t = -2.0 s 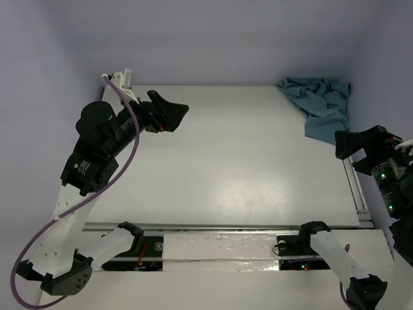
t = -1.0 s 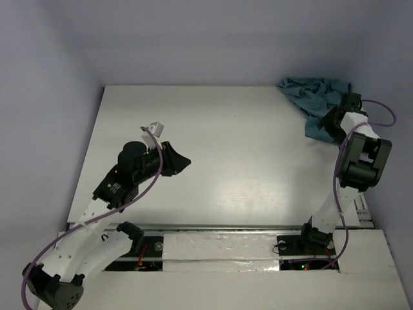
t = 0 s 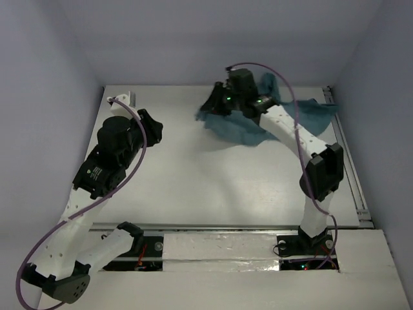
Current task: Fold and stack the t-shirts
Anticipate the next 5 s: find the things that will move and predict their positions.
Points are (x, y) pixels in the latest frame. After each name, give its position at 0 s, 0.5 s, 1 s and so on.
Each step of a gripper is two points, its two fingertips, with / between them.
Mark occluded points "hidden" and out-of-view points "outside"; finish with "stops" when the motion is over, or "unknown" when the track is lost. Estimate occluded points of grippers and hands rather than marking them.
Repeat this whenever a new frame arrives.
teal t-shirt: (270, 116) (192, 154) (197, 145) (202, 136) (211, 132) (216, 131) (238, 127) (239, 127) (239, 127) (237, 127) (229, 132)
robot's left gripper: (154, 125)/(162, 124) (150, 146)/(160, 144) (154, 153)/(163, 151) (158, 158)/(168, 156) (156, 146)/(165, 143) (160, 156)/(168, 154) (154, 149)/(164, 145) (158, 141)/(166, 138) (164, 130)/(166, 130) (156, 96)/(158, 95) (134, 131)/(135, 130)
robot's right gripper: (204, 108)/(208, 109) (247, 136)/(247, 136) (246, 178)/(260, 185) (264, 96)/(274, 106) (232, 169)/(236, 171) (225, 168)/(226, 169) (285, 137)/(299, 150) (272, 169)/(273, 170) (261, 182)/(273, 191) (263, 182)/(263, 182) (273, 180)/(273, 180)

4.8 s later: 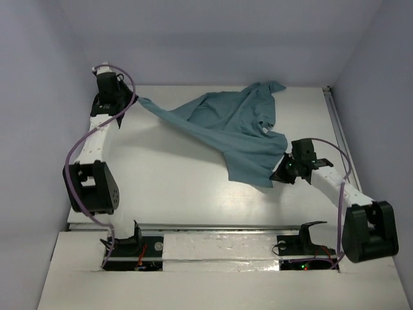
teal t-shirt: (232, 126) (226, 137) (226, 137) (226, 138) (226, 137) (226, 136) (225, 135) (226, 130) (231, 99) (229, 117) (225, 120)
robot's left gripper: (134, 96)/(135, 95) (119, 148)/(130, 137) (127, 165)/(135, 155) (132, 156)/(135, 151) (133, 154)/(134, 153) (131, 140)/(132, 139) (130, 133)/(130, 132) (136, 130)/(137, 128) (98, 29)/(99, 28) (25, 4)/(27, 2) (118, 48)/(120, 47)
robot's right gripper: (270, 178)/(270, 178) (267, 185)/(276, 190) (271, 184)/(271, 185) (267, 186)/(277, 194) (268, 194)/(278, 202) (269, 194)/(273, 198) (267, 192)/(268, 193) (270, 189)/(270, 189) (389, 51)/(389, 51) outside (320, 4)/(320, 4)

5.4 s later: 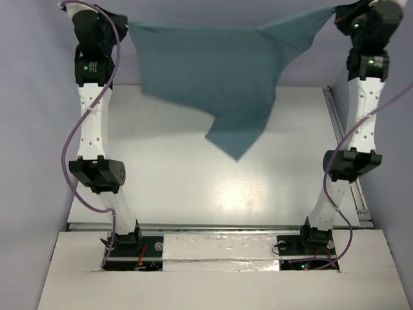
teal t-shirt: (223, 70) (238, 61) (213, 134) (211, 137) (211, 129) (210, 128) (210, 128) (210, 128) (214, 134) (218, 142) (220, 148)
robot's left gripper: (121, 17)/(122, 15) (101, 50)/(102, 48) (129, 169)/(130, 168) (125, 157)/(126, 156) (129, 146)/(130, 145) (115, 141)/(128, 128) (126, 172)/(135, 163) (130, 165)/(132, 163) (129, 165)/(130, 163) (128, 172)/(129, 171) (119, 165)/(134, 150)
robot's right gripper: (343, 4)/(343, 4) (338, 60)/(338, 60) (287, 179)/(287, 179) (289, 156)/(289, 156) (278, 109)/(278, 109) (277, 134)/(277, 134) (281, 161)/(287, 165) (285, 156)/(286, 157) (291, 158)/(291, 158) (301, 180)/(301, 180) (303, 162)/(304, 162)

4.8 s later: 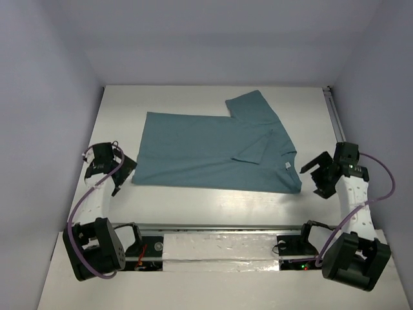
teal t-shirt: (220, 148) (220, 148) (220, 148) (220, 148) (220, 148) (220, 148) (221, 149) (220, 157) stops
robot's left gripper: (118, 187)/(133, 168) (151, 147)/(152, 147) (157, 160)/(158, 159) (160, 159)/(161, 159) (166, 160)/(167, 159) (190, 170)/(191, 170) (195, 175)/(196, 175) (189, 194)/(192, 193) (153, 118)/(154, 118) (142, 121)/(149, 117) (144, 125)/(149, 122)
robot's right gripper: (301, 172)/(313, 189) (268, 157)/(268, 157) (256, 161)/(258, 163) (257, 161)/(257, 161) (241, 131)/(242, 131) (237, 160)/(237, 160) (239, 182)/(239, 182) (253, 204)/(253, 204) (243, 148)/(243, 148) (248, 138)/(248, 138) (262, 116)/(262, 116)

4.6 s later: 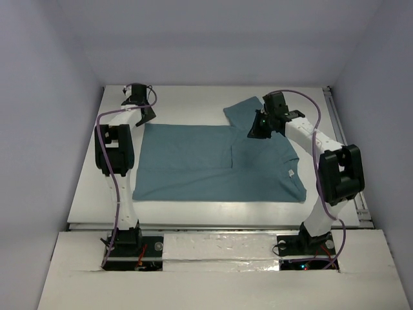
teal t-shirt: (220, 159) (220, 159) (220, 159) (220, 159) (220, 159) (220, 159) (220, 159) (220, 158) (220, 158) (220, 163) (219, 168)
robot's left gripper: (142, 123)/(150, 119) (145, 124)/(149, 122) (146, 124)/(147, 123) (146, 124)/(148, 124) (147, 125)/(148, 124) (147, 125)/(148, 124) (149, 124)/(151, 124) (149, 124)/(150, 123) (143, 113)/(144, 112) (137, 123)/(138, 122) (134, 130)/(136, 129)
robot's right gripper: (249, 136)/(249, 136) (263, 108)/(265, 109) (260, 93)/(269, 99) (252, 93)/(257, 98) (253, 99)/(253, 99) (252, 95)/(259, 100) (255, 101)/(258, 103) (256, 102)/(256, 102) (267, 98)/(267, 98) (276, 127)/(276, 127) (283, 153)/(283, 153)

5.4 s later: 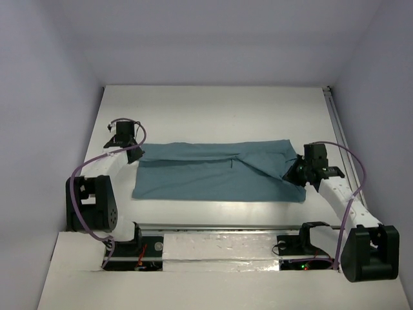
robot's left gripper: (135, 157)/(136, 156) (133, 153)/(134, 153) (128, 158)/(142, 148) (145, 161)/(157, 154) (148, 167)/(160, 160) (148, 166)/(160, 160) (149, 158)/(161, 151) (154, 153)/(166, 147) (150, 154)/(162, 148) (147, 157)/(159, 151) (144, 158)/(156, 151)
robot's right gripper: (284, 177)/(284, 177) (285, 182)/(285, 182) (279, 171)/(279, 171) (260, 152)/(266, 155) (258, 158)/(259, 158) (252, 165)/(252, 165) (230, 181)/(240, 182) (283, 149)/(284, 150) (286, 151)/(289, 153) (287, 150)/(288, 150) (288, 149)/(289, 149)

